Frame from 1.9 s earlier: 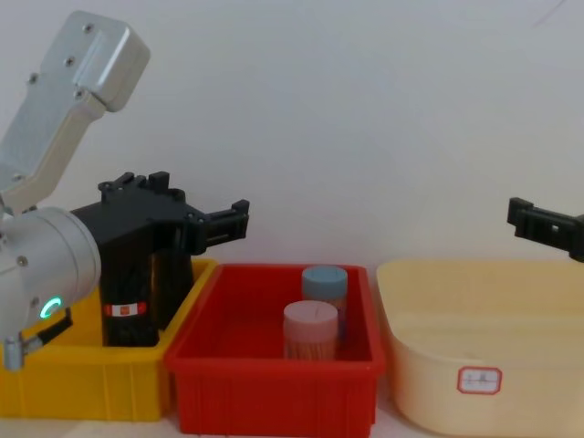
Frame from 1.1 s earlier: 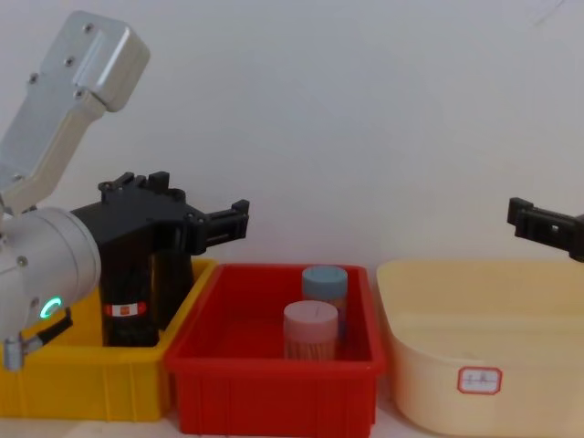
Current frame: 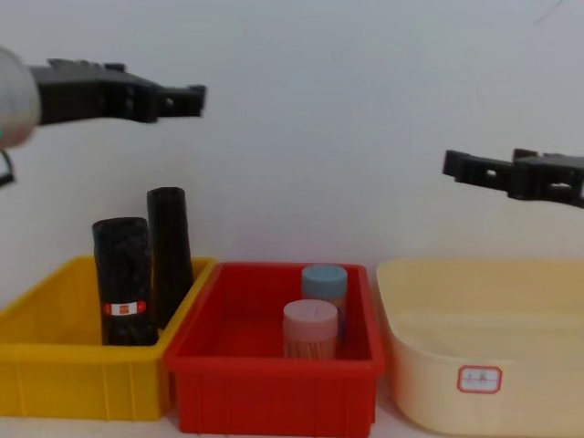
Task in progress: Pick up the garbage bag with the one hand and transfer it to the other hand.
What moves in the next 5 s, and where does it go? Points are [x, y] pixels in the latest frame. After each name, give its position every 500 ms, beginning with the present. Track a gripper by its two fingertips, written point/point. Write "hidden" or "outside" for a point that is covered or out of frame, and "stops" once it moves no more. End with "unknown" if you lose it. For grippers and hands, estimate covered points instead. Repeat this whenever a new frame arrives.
robot's left gripper: [130, 68]/[206, 93] [33, 89]/[110, 114] [8, 158]/[80, 184] [31, 195]/[96, 221] [51, 218]/[112, 237] [78, 234]/[136, 249] [93, 236]/[151, 251] [103, 233]/[161, 248] [118, 230]/[174, 244] [133, 231]/[167, 240] [138, 232]/[162, 238]
robot's right gripper: [448, 159]/[514, 155] [366, 140]/[419, 143] [302, 150]/[350, 158] [275, 164]/[322, 174] [260, 181]/[307, 190] [254, 210]/[300, 217] [253, 233]/[299, 235] [263, 242]/[309, 241] [266, 273]/[312, 267] [262, 287]/[309, 274] [258, 268]/[305, 247]

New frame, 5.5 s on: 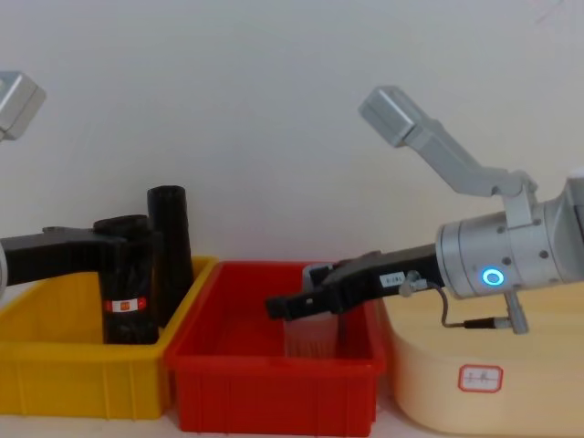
black garbage bag roll with label: [127, 303] [127, 303] [127, 303] [139, 233] [150, 163] [174, 97] [248, 55] [331, 58] [422, 84] [489, 110] [514, 120]
toothpick jar with pink lid: [310, 346] [310, 345] [310, 345] [321, 284] [331, 222] [356, 165] [441, 143] [530, 203] [547, 330] [535, 334] [532, 335]
robot's left gripper: [140, 232]/[161, 238] [140, 232]/[161, 238] [140, 232]/[161, 238] [140, 229]/[161, 235] [146, 152]/[169, 158] [175, 10]/[199, 14] outside outside [435, 5]/[455, 3] [514, 32]/[535, 29] [534, 42]/[555, 39]
robot's right gripper: [261, 303]/[305, 275] [273, 327]/[313, 295] [278, 331]/[312, 303] [283, 327]/[308, 306] [279, 256]/[307, 238] [331, 129]/[362, 116] [417, 108]/[451, 96] [505, 174]/[542, 165] [551, 232]/outside [552, 242]/outside [529, 224]/outside

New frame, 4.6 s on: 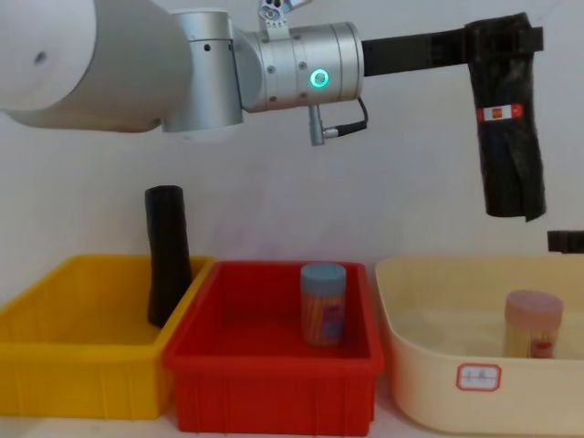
black garbage bag roll with label: [507, 117] [516, 121] [516, 123] [515, 124] [519, 124] [519, 124] [518, 125] [517, 125] [514, 124] [515, 124] [531, 122]
robot's left gripper: [521, 38]/[542, 35] [535, 43]/[557, 40] [539, 45]/[560, 42] [540, 45]/[562, 42] [541, 45]/[562, 42] [541, 45]/[562, 42] [541, 45]/[562, 43] [541, 45]/[562, 43] [541, 45]/[562, 42] [541, 45]/[562, 42] [530, 47]/[577, 40]
robot's right gripper: [547, 238]/outside [521, 219]/[573, 206] [493, 203]/[536, 186] [486, 196]/[535, 185] [490, 205]/[544, 202] [487, 188]/[541, 187] [484, 166]/[538, 162] [483, 160]/[528, 157] [491, 158]/[518, 156] [490, 158]/[518, 156] [504, 155]/[532, 152]

